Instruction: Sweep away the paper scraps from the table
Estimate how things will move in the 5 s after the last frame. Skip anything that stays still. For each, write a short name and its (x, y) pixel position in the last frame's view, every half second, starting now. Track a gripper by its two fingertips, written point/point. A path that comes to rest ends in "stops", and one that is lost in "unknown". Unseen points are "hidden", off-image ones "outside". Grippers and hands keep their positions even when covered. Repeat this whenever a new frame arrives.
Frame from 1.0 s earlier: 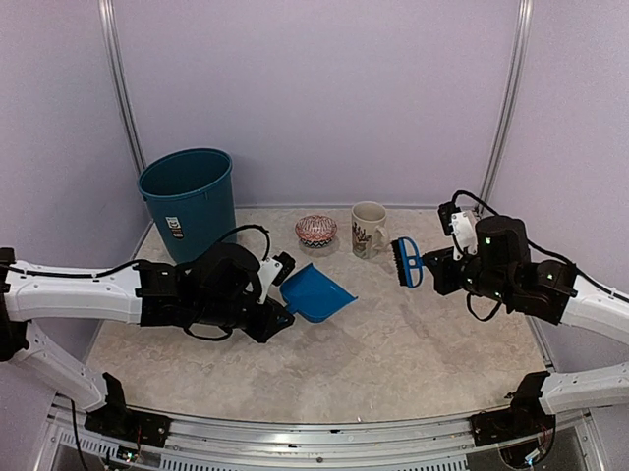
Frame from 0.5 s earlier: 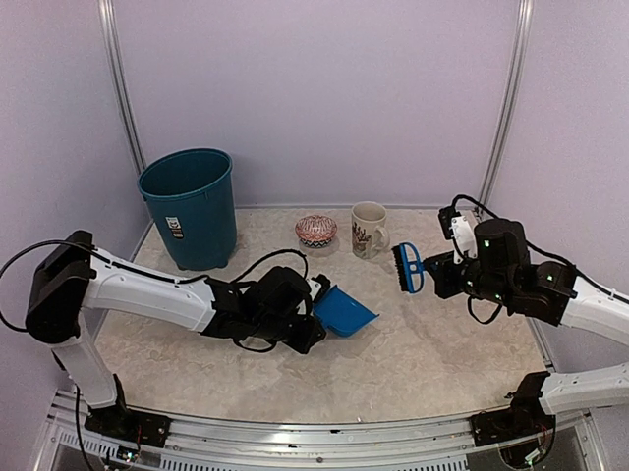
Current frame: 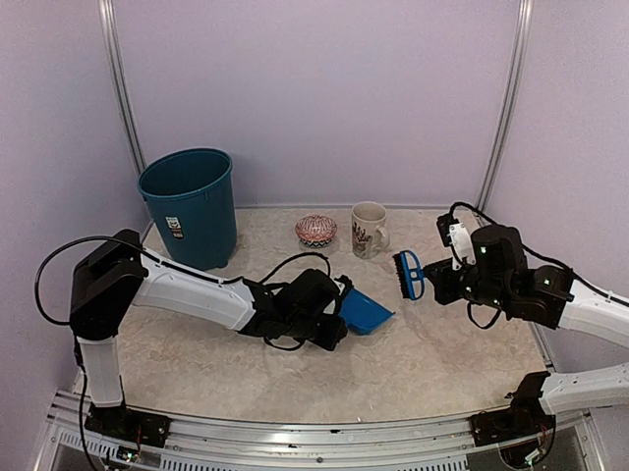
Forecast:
blue hand brush: (414, 275) (413, 279) (404, 290) (383, 287) (368, 296) (361, 305) (363, 316) stops
robot's left gripper: (338, 331)/(344, 334) (338, 333)/(348, 338) (331, 321)/(350, 331) (281, 270)/(318, 282) (231, 244)/(269, 253) (213, 245)/(250, 255) (212, 246)/(249, 257) (211, 247)/(248, 258) (210, 247)/(246, 258) (201, 262)/(236, 271) (171, 279)/(204, 273)
robot's right gripper: (427, 269)/(428, 269) (426, 273)/(427, 272) (415, 283)/(416, 283) (388, 281)/(389, 280) (371, 292)/(372, 290) (365, 315)/(366, 314) (358, 330)/(363, 321) (350, 350)/(363, 327) (349, 336)/(381, 296) (434, 264)/(474, 253) (460, 261)/(497, 257)

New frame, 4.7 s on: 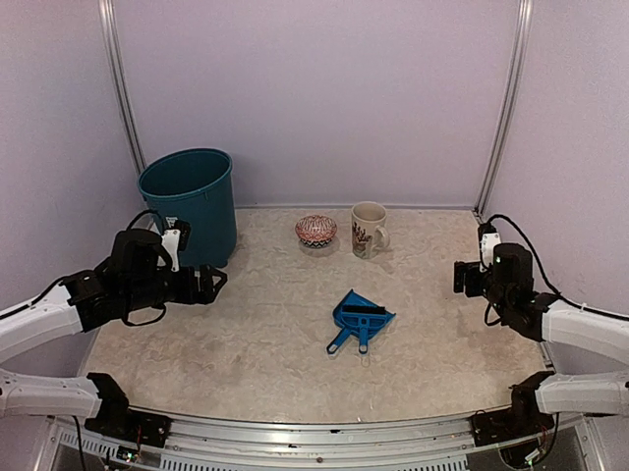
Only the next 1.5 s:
robot's left gripper: (190, 275)/(225, 277) (160, 275)/(193, 268) (139, 264)/(174, 256) (141, 260)/(176, 258)
robot's right gripper: (456, 264)/(493, 260) (464, 261)/(500, 258) (468, 257)/(502, 255) (466, 256)/(501, 252)

